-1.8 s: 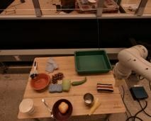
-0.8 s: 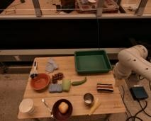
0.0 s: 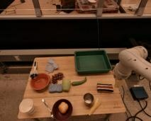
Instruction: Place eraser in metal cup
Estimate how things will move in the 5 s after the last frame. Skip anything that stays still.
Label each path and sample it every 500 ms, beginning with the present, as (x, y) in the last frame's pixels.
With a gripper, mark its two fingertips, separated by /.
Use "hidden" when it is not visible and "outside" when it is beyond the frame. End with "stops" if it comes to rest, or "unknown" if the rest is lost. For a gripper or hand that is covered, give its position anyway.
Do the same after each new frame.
robot's right gripper: (116, 87)/(112, 73) (113, 89)/(111, 76) (111, 90)/(109, 77) (109, 91)/(107, 77) (108, 92)/(106, 79) (108, 93)/(105, 81) (108, 94)/(105, 82) (109, 95)/(105, 82) (109, 94)/(105, 82) (108, 93)/(105, 80) (108, 93)/(105, 81)

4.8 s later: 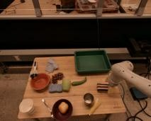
striped eraser: (105, 88) (105, 88) (105, 88) (105, 88) (105, 88) (106, 89) (106, 91) (106, 90) (106, 85) (105, 81) (101, 82)
robot's right gripper: (108, 92)/(105, 80) (108, 93)/(105, 82) (108, 95)/(105, 83) (108, 96)/(105, 84) (108, 95)/(105, 83) (107, 90)/(106, 87) (107, 89)/(106, 88) (107, 88)/(107, 88) (107, 83)/(107, 82) (106, 80)/(105, 79) (102, 81)/(102, 80)

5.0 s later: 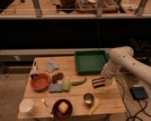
striped eraser: (101, 82) (99, 84) (99, 84) (96, 85) (95, 86) (94, 88) (93, 89) (92, 91) (91, 92) (91, 93) (90, 94)
robot's right gripper: (102, 81)/(102, 80) (101, 82)/(100, 81) (101, 82)/(100, 81) (98, 83)/(97, 82) (97, 84)/(96, 83) (96, 85)/(95, 84) (95, 87)/(94, 86) (94, 88)/(94, 87) (94, 89)/(93, 88) (94, 90)/(93, 89) (92, 90)/(91, 89)

